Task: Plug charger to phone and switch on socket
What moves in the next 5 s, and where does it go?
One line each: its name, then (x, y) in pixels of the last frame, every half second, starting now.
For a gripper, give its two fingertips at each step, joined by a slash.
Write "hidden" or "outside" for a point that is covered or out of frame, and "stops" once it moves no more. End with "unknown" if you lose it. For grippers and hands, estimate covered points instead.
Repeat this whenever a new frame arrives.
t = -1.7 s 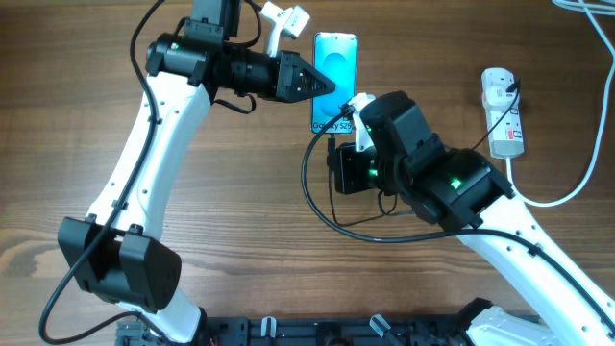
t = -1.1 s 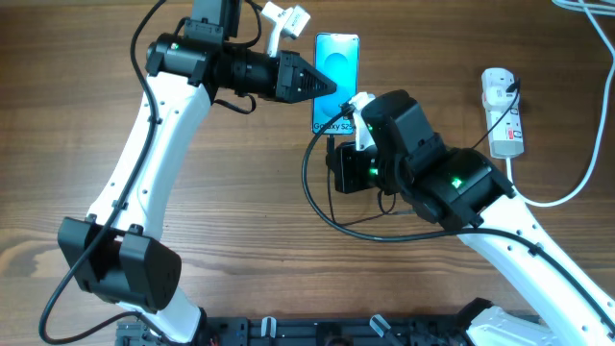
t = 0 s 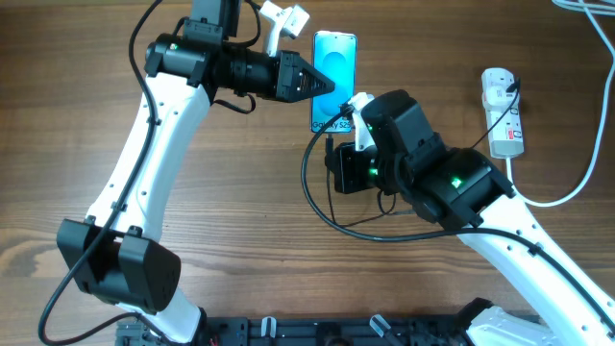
blue Galaxy smartphone: (333, 82) (333, 83) (330, 82) (323, 90) (316, 100) (312, 111) (319, 127) (320, 134) (318, 146) (316, 151) (316, 152)
black charger cable plug: (330, 145) (330, 143) (327, 142) (321, 148) (314, 155) (310, 163) (314, 172) (315, 178) (317, 188) stops
robot's left gripper: (330, 85)/(331, 85) (331, 86)/(331, 86) (328, 86)/(328, 86) (329, 85)/(329, 85) (323, 90)/(323, 90) (309, 120)/(309, 120) (313, 127)/(313, 127) (320, 137)/(320, 136) (318, 147)/(320, 147) (307, 151)/(319, 149) (286, 154)/(311, 150)
robot's right gripper: (328, 160)/(329, 160) (329, 159)/(329, 158) (327, 155)/(327, 155) (327, 151)/(328, 151) (328, 157)/(371, 150) (343, 174)/(395, 172) (332, 168)/(383, 166) (332, 167)/(383, 166) (363, 155)/(412, 163) (362, 156)/(412, 164) (367, 160)/(417, 166)

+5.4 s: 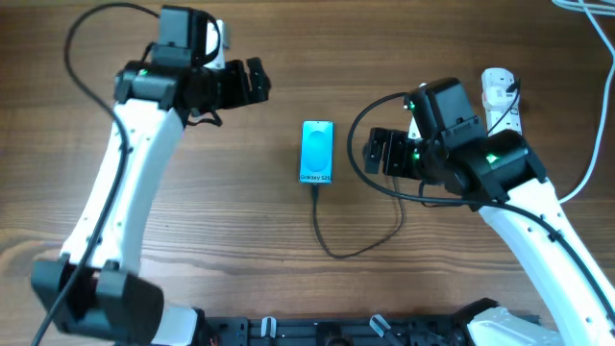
robot's left gripper: (225, 95)/(270, 85) (209, 103)/(257, 92) stops
robot's right gripper: (365, 151)/(415, 159) (401, 130)/(449, 147) (559, 95)/(588, 139) (548, 91)/(585, 126) (534, 100)/(569, 131) (528, 108)/(563, 137) (517, 108)/(552, 135) (519, 110)/(553, 136) (513, 110)/(546, 137) (514, 127)/(548, 159) (469, 137)/(514, 166)

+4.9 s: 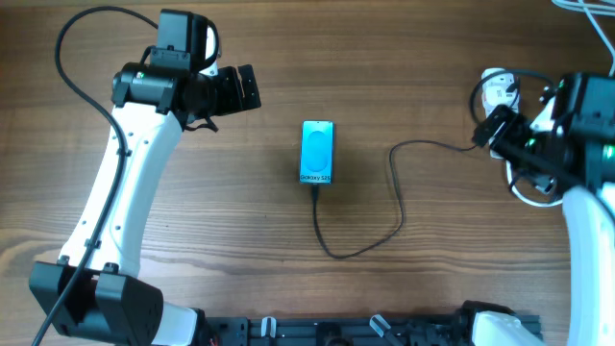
robot's right gripper: (477, 130)/(520, 162) (467, 177)/(514, 206) (468, 168)/(515, 197) (457, 180)/(513, 181) (436, 186)/(487, 178) (428, 185)/(479, 174) (430, 182)/(483, 172) (434, 181)/(488, 172) (439, 179)/(493, 173) stops

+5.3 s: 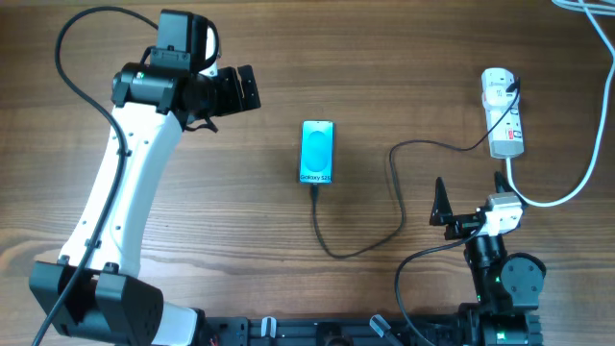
robot's left gripper: (208, 104)/(256, 93) (197, 129)/(247, 119) (194, 181)/(242, 175) (188, 197)/(236, 195) (189, 192)/(234, 195) (172, 178)/(220, 179) (166, 185)/(214, 181) (164, 185)/(214, 182) stops

